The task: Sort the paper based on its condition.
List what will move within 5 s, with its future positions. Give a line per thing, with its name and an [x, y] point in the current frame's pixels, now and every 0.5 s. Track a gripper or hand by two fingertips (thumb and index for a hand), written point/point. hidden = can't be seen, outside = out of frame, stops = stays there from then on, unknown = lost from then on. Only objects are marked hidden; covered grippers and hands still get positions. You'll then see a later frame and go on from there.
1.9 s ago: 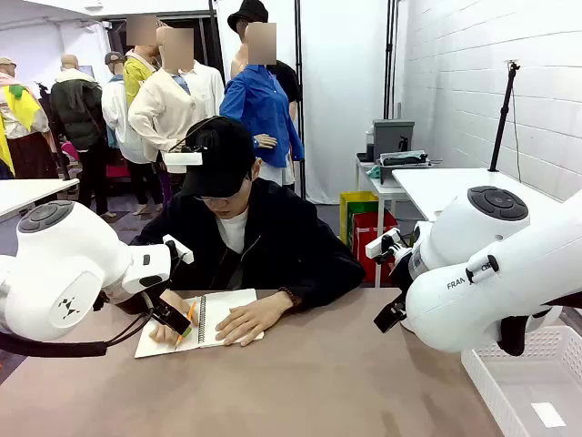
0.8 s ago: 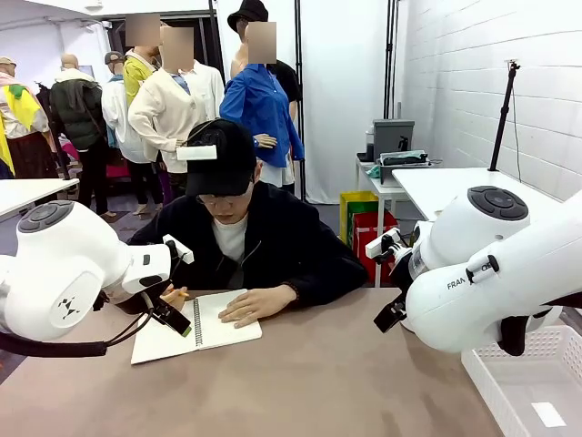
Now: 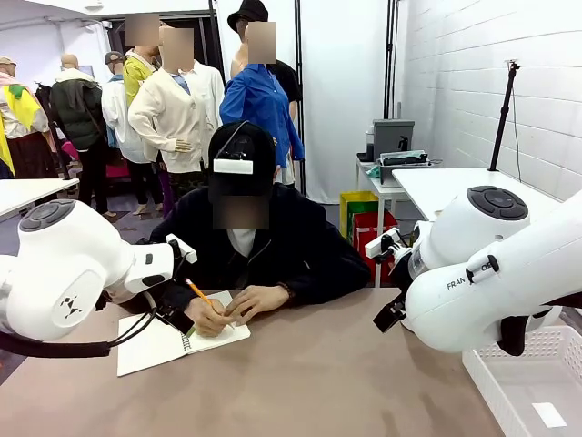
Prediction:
robot's left gripper: [196, 336]/[169, 317] [193, 321]/[166, 303] [169, 296]/[145, 275] [135, 244]/[110, 227] [113, 216]/[86, 200] [104, 204]/[78, 189] [92, 196]/[65, 180] stops
robot's right gripper: [411, 309]/[380, 330] [377, 303]/[345, 324] [361, 260]/[330, 281] [374, 199]/[340, 214] [390, 163]/[355, 175] [399, 148]/[363, 159] [401, 151]/[365, 161] [402, 151]/[366, 161] [402, 151]/[366, 161] [402, 151]/[366, 161] [402, 157]/[366, 168]

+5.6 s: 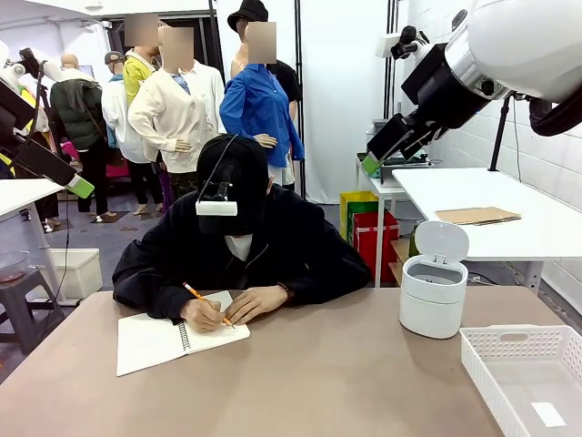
orange pencil: [209, 306] [208, 307] [205, 307] [206, 306] [189, 302] [163, 330] [171, 324] stops
white sheet of paper: [212, 322] [212, 322] [212, 322] [212, 322] [212, 322] [212, 322] [216, 324] [216, 324] [214, 321] [216, 317] [221, 311]
hand on the left: [224, 315]/[221, 323] [223, 316]/[219, 323] [220, 316]/[216, 323] [220, 316]/[216, 323] [206, 309]/[203, 319] [166, 344]/[154, 355] [180, 322]/[171, 340] [184, 318]/[178, 340] [183, 318]/[178, 344] [183, 319]/[178, 344] [183, 322]/[178, 344]
hand on the right: [234, 300]/[225, 319] [234, 300]/[224, 319] [234, 300]/[224, 320] [234, 300]/[224, 320] [234, 300]/[223, 320] [223, 294]/[222, 328] [200, 322]/[208, 348] [204, 319]/[206, 333] [222, 307]/[215, 319] [235, 308]/[224, 320] [242, 304]/[227, 318]

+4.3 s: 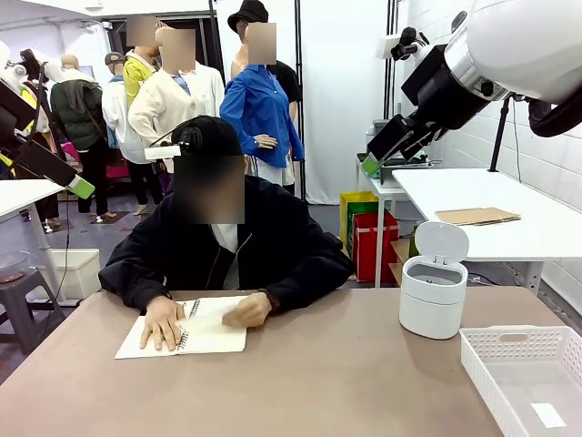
white sheet of paper: [214, 319] [219, 313] [224, 308] [224, 305] [222, 278] [207, 272] [214, 263] [241, 259] [306, 302] [340, 332] [340, 331]
hand on the left: [183, 318]/[178, 344] [183, 321]/[178, 344] [184, 324]/[178, 343] [184, 325]/[178, 343] [189, 273]/[196, 303] [200, 265]/[210, 279] [208, 263]/[224, 271] [196, 256]/[216, 275] [179, 258]/[200, 276] [167, 264]/[175, 280] [160, 315]/[154, 327]
hand on the right: [232, 310]/[223, 320] [239, 306]/[226, 319] [246, 302]/[229, 317] [247, 300]/[228, 316] [244, 282]/[223, 286] [226, 276]/[209, 265] [216, 255]/[201, 243] [231, 243]/[230, 247] [287, 301]/[303, 314] [274, 319]/[290, 331] [251, 302]/[260, 315]

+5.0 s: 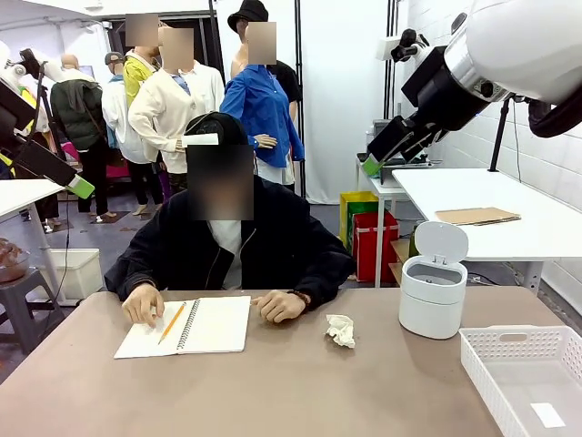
white spiral notebook: [187, 326] [187, 326] [182, 327] [159, 325] stops
orange pencil: [173, 323] [173, 323] [152, 278] [171, 276] [184, 299] [188, 306] stops
white sheet of paper: [217, 324] [217, 324] [213, 324] [190, 320] stops
hand on the left: [160, 315]/[154, 327] [171, 317]/[151, 335] [166, 283]/[152, 296] [181, 281]/[188, 291] [192, 300]/[200, 313] [197, 305]/[201, 317] stops
hand on the right: [251, 302]/[260, 315] [252, 303]/[261, 318] [241, 308]/[237, 322] [216, 300]/[210, 316] stops
robot's right gripper: [403, 161]/[367, 172] [399, 182]/[363, 187] [388, 208]/[351, 209] [376, 244]/[341, 247] [367, 277]/[335, 289] [355, 301]/[327, 318] [348, 315]/[327, 333] [348, 314]/[328, 331] [351, 316]/[334, 334] [351, 328]/[335, 346] [351, 328]/[335, 347]

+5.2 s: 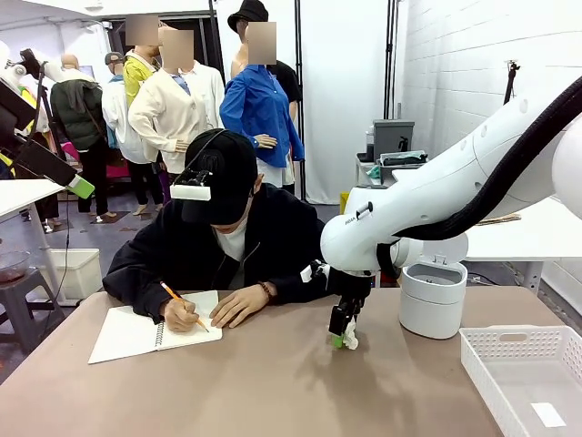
orange pencil: [185, 307] [184, 307] [187, 305] [188, 305] [186, 305] [185, 305] [183, 305] [183, 305] [183, 306] [183, 305] [172, 309]
white sheet of paper: [346, 333] [345, 330] [352, 285] [411, 249] [419, 246] [428, 242] [433, 240] hidden hidden hidden hidden
hand on the left: [194, 306]/[198, 318] [193, 306]/[197, 318] [196, 303]/[200, 315] [197, 304]/[202, 316] [196, 304]/[200, 316] [194, 305]/[198, 316] [192, 305]/[197, 316] [192, 304]/[196, 316] [193, 305]/[197, 317] [193, 305]/[196, 316] [179, 312]/[179, 323]
robot's right gripper: [350, 330]/[336, 347] [346, 329]/[334, 341] [355, 286]/[337, 296] [412, 248]/[394, 259] [438, 237]/[419, 250] [439, 234]/[420, 246] [442, 232]/[418, 247] [443, 232]/[415, 250] [439, 234]/[412, 251] [440, 234]/[413, 251] [420, 222]/[393, 242]

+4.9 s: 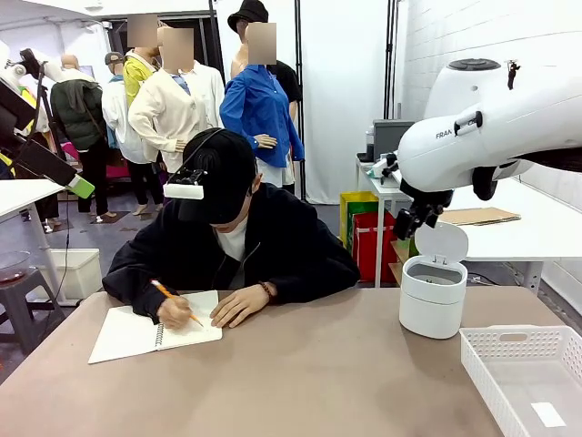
orange pencil: [177, 303] [148, 333] [156, 334] stops
white sheet of paper: [190, 320] [195, 322] [198, 323] [198, 323] [197, 321] [192, 313] [198, 302] [212, 292] [214, 277] [215, 253] [207, 262]
hand on the left: [187, 303]/[191, 315] [147, 346]/[132, 357] [161, 330]/[153, 347] [161, 330]/[155, 347] [162, 330]/[155, 348] [162, 330]/[156, 348] [163, 326]/[154, 348] [164, 320]/[151, 348] [176, 277]/[166, 312] [208, 256]/[228, 271] [204, 263]/[225, 269]
hand on the right: [219, 303]/[211, 317] [223, 288]/[212, 317] [174, 331]/[182, 351] [186, 314]/[185, 332] [199, 309]/[194, 321] [208, 299]/[198, 312] [221, 292]/[207, 307] [236, 288]/[220, 305] [237, 274]/[214, 285] [220, 255]/[204, 253] [224, 259]/[211, 246]
robot's right gripper: [427, 227]/[401, 246] [385, 194]/[360, 217] [354, 155]/[328, 178] [348, 153]/[321, 166] [351, 167]/[325, 178] stops

